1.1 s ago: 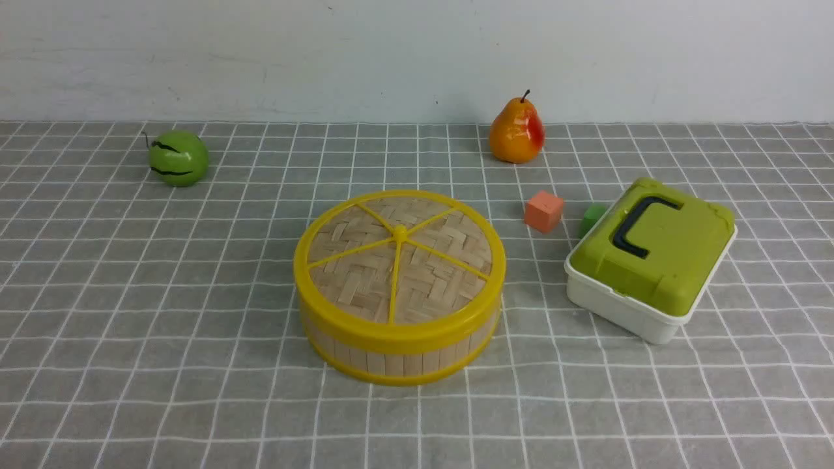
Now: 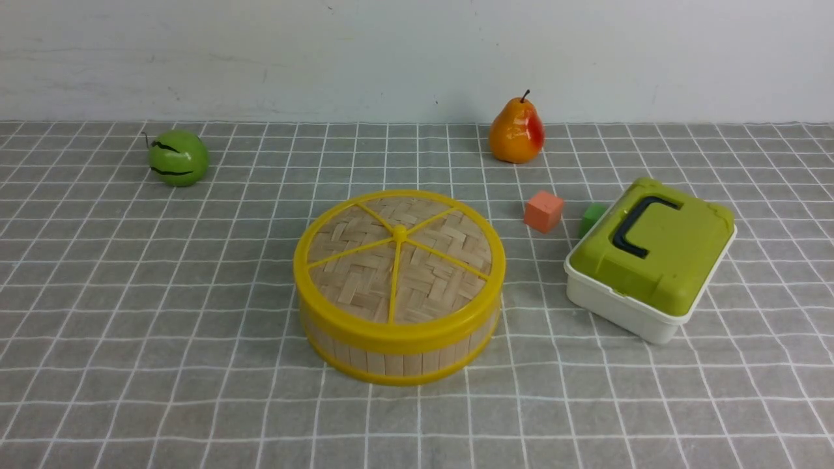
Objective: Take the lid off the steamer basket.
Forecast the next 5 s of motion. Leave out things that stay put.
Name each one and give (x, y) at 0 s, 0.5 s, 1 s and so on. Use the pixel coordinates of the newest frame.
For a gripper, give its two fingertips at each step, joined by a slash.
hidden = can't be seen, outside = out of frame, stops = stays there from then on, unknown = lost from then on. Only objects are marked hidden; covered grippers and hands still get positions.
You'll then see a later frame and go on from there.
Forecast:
yellow-rimmed woven steamer lid: (400, 267) (400, 267) (400, 267) (400, 267) (400, 267) (400, 267) (400, 267) (400, 267) (389, 214) (368, 116) (108, 119)
robot's left gripper: outside outside outside outside outside (281, 169)/(281, 169) (391, 191)/(426, 203) (387, 226)/(421, 244) (396, 232)/(407, 237) (375, 95)/(388, 100) (78, 58)/(94, 58)

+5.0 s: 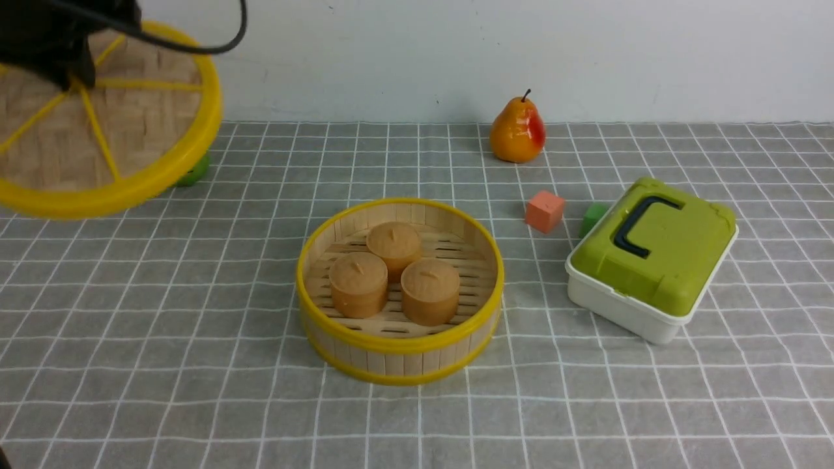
yellow-rimmed woven steamer lid: (90, 120) (190, 274) stops
robot's left gripper: (76, 79)/(92, 79) (173, 245)/(185, 243) (123, 39)/(154, 29) outside outside (16, 450)/(16, 450) outside outside stops

